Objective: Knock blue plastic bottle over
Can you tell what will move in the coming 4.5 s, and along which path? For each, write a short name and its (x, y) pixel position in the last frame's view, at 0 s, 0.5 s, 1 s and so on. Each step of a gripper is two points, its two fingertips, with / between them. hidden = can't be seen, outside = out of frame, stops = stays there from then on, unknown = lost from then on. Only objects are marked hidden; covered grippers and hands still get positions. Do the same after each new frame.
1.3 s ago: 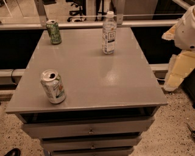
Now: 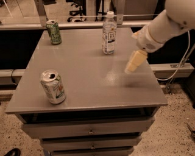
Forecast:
clear plastic water bottle: (109, 35) (109, 35) (109, 35) (109, 35) (107, 34) (92, 42) (94, 52) (101, 58) stops
robot gripper: (128, 72)/(133, 36) (120, 62)/(128, 30) (112, 53)/(124, 24) (106, 51)/(116, 26) (99, 51)/(108, 27) (93, 52)/(101, 27) (92, 52)/(99, 26) (97, 53)/(104, 25) (115, 53)/(120, 22) (129, 53)/(133, 20)

